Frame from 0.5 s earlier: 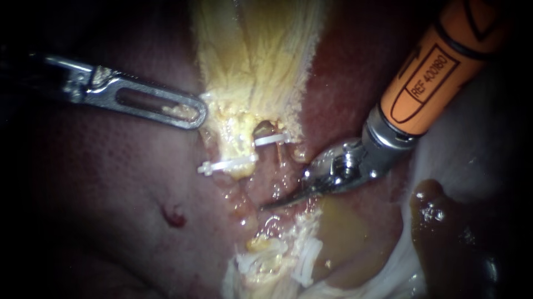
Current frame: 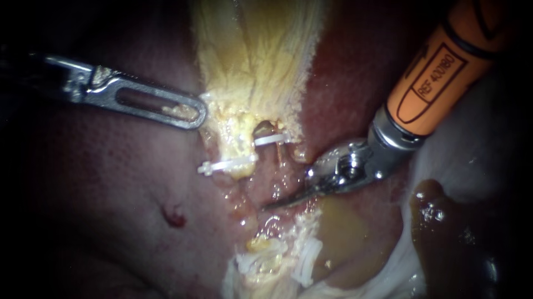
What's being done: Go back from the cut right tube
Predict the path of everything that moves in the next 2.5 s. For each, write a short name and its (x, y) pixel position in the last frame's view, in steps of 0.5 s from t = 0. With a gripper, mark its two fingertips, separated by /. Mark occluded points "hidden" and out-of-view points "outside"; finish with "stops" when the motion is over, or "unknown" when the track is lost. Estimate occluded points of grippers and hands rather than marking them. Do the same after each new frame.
yellow gallbladder with clipped tubes: (257, 73) (256, 73) (255, 73) (254, 72) (259, 76) (265, 80)
left gripper (forceps): (206, 114)/(205, 118) (204, 114)/(203, 118) (202, 113)/(202, 117) (201, 113)/(200, 117) (221, 125)/(219, 130) (241, 138)/(239, 142)
right gripper (curved scissors): (261, 208)/(263, 209) (289, 189)/(291, 206) (316, 170)/(319, 202) (344, 151)/(346, 199) (346, 147)/(349, 194) (348, 144)/(351, 190)

